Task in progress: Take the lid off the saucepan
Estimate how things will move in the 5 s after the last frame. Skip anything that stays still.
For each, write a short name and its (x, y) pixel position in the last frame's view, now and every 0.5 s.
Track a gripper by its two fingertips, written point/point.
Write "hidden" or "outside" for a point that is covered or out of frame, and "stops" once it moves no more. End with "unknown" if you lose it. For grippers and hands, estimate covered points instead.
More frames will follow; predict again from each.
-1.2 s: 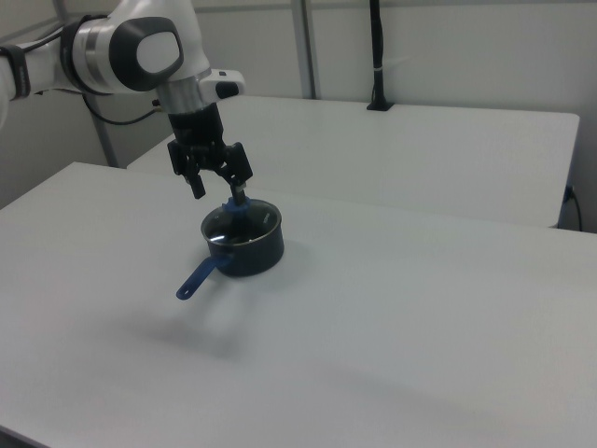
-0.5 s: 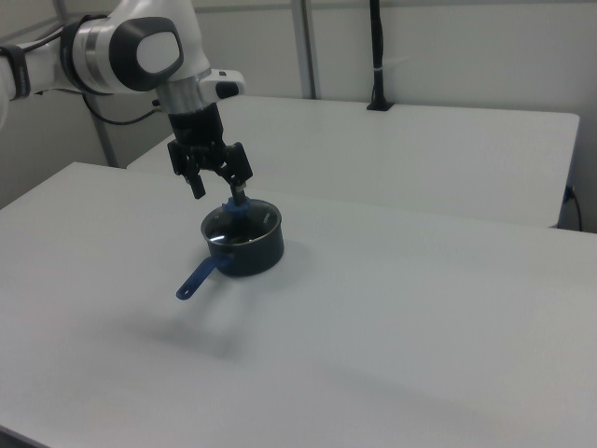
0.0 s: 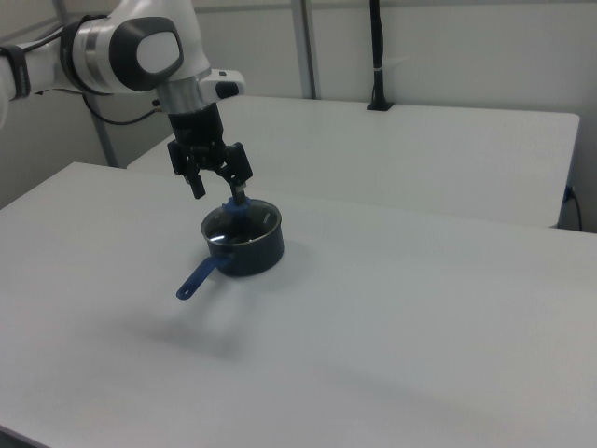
glass lid with blue knob: (241, 220) (241, 220) (241, 220) (241, 220) (240, 219) (240, 220) (240, 219) (241, 217) (255, 243) (274, 279) (294, 316)
gripper: (241, 203)/(204, 197) (240, 198)/(201, 193) (252, 195)/(215, 188) (243, 205)/(211, 196) (246, 205)/(214, 196) (251, 204)/(219, 197) (253, 212)/(222, 206) (249, 213)/(228, 209) (261, 197)/(239, 194) (319, 247)/(293, 243) (310, 306)/(283, 303)

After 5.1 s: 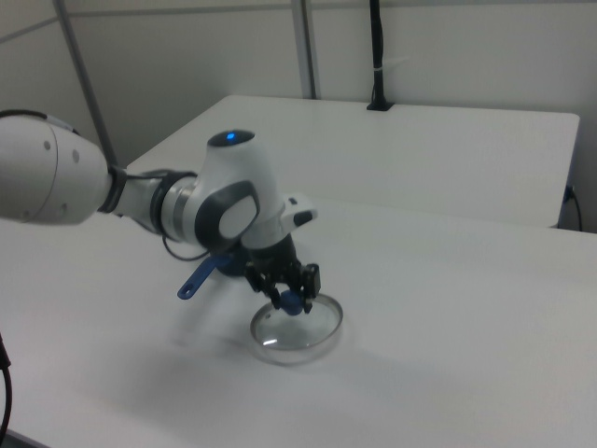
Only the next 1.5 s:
gripper: (308, 310)/(281, 307) (307, 315)/(278, 311) (313, 298)/(271, 293) (304, 244)/(263, 237)

